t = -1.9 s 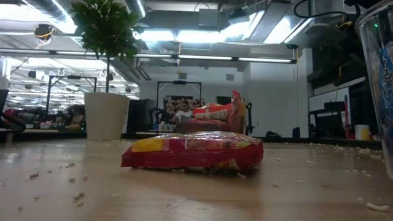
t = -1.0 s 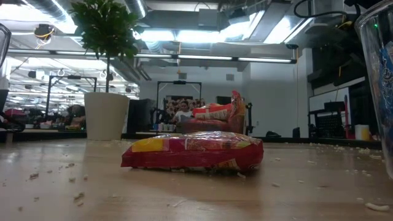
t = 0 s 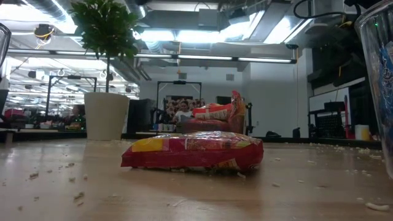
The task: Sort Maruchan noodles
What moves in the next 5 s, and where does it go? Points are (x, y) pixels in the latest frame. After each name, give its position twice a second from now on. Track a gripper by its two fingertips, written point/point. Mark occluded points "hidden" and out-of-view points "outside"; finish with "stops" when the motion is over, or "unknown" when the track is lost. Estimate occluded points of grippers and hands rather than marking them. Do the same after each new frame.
red and yellow Maruchan noodle packet: (193, 152) (193, 152) (193, 152) (201, 152) (204, 156) (200, 155) (200, 155) (201, 154) (207, 145) (206, 139) (216, 112)
robot's left gripper: outside (203, 12)/outside (198, 89)/(192, 80) (210, 147)/(209, 155) (218, 134)/(206, 138) (200, 118)/(192, 112) (175, 113)/(174, 110) (159, 128)/(161, 135) (167, 163)/(177, 177) (171, 165)/(177, 172) (169, 139)/(170, 139)

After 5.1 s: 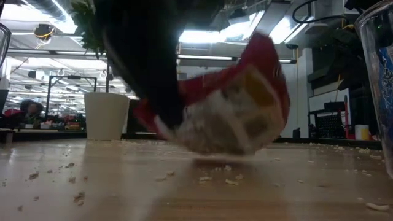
red and yellow Maruchan noodle packet: (220, 103) (183, 25) (68, 3) hidden hidden hidden hidden hidden hidden hidden hidden
robot's left gripper: (176, 125)/(177, 124) (147, 18)/(147, 17) outside outside outside outside outside outside outside outside outside
robot's right gripper: (327, 83)/(339, 91) (327, 82)/(339, 91) (326, 82)/(339, 91) (326, 82)/(339, 91) (326, 82)/(339, 90) (326, 83)/(339, 91) (326, 83)/(339, 91) (326, 83)/(339, 91) (317, 73)/(328, 84) (298, 32)/(300, 50) (298, 16)/(297, 36)

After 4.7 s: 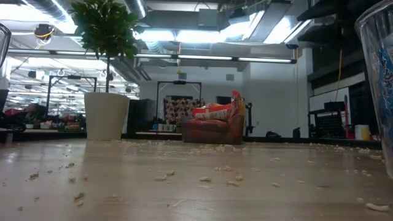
robot's left gripper: outside (54, 10)/outside outside outside outside outside outside outside outside outside outside
robot's right gripper: (297, 24)/(298, 42) (299, 10)/(296, 32) outside/(294, 17) (295, 14)/(295, 34) outside/(291, 15) (305, 13)/(291, 39) (297, 54)/(289, 75) outside/(301, 26) (305, 46)/(300, 66) (313, 47)/(304, 68) (310, 49)/(303, 66)

